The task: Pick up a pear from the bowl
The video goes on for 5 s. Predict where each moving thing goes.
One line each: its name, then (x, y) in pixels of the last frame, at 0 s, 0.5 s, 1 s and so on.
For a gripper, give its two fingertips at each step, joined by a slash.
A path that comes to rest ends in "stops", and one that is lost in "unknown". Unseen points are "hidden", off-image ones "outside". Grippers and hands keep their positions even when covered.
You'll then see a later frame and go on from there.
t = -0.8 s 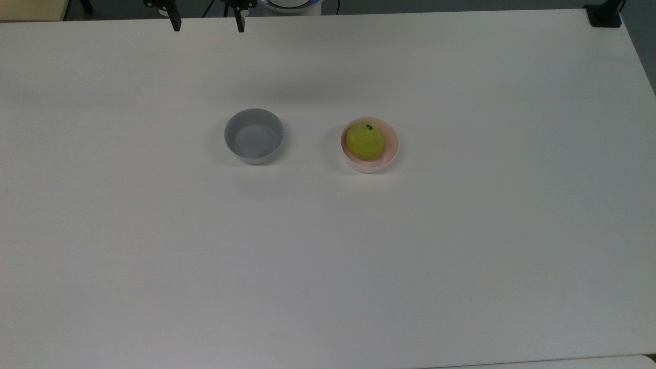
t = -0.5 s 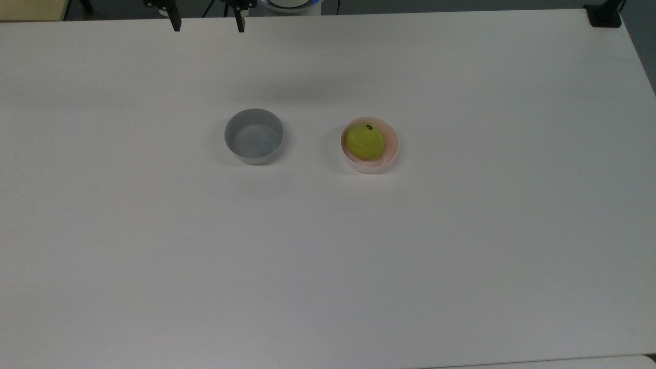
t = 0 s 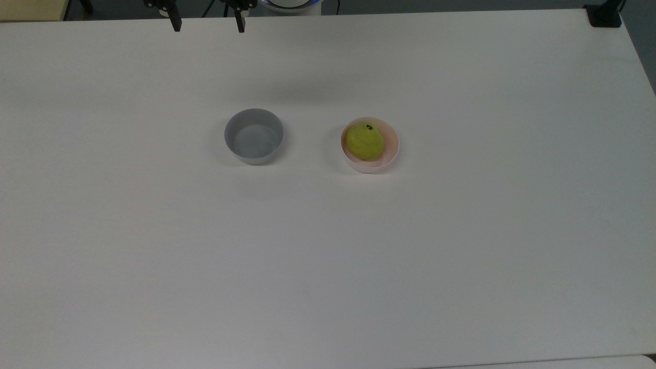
green pear: (365, 141) (365, 141) (365, 141) (365, 141) (365, 141) (365, 141) (365, 142) (366, 142) (367, 141) (359, 121) (318, 75)
black two-finger gripper: (177, 30)/(242, 31) (182, 32)/(247, 32) (235, 39)/(299, 33) (291, 61)/(349, 47) (330, 99)/(380, 83) (346, 122)/(391, 105) (347, 137)/(389, 121) (350, 143)/(384, 131) (352, 146)/(382, 134) (344, 126)/(376, 114) (301, 79)/(337, 67)

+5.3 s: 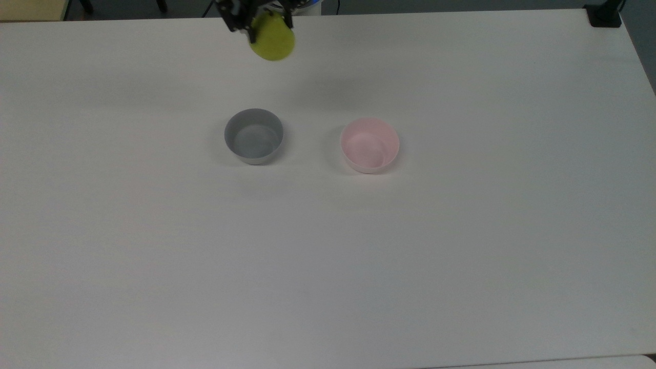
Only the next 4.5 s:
green pear: (272, 37) (206, 28) (171, 79) (145, 105) (134, 114) stops
black two-finger gripper: (253, 42)/(290, 28) (187, 33)/(224, 18) (152, 82)/(187, 71) (124, 105)/(158, 100) (112, 111)/(147, 111) (101, 103)/(142, 103) (87, 73)/(141, 73) (112, 26)/(173, 24) (148, 17)/(212, 14) (164, 28)/(229, 24)

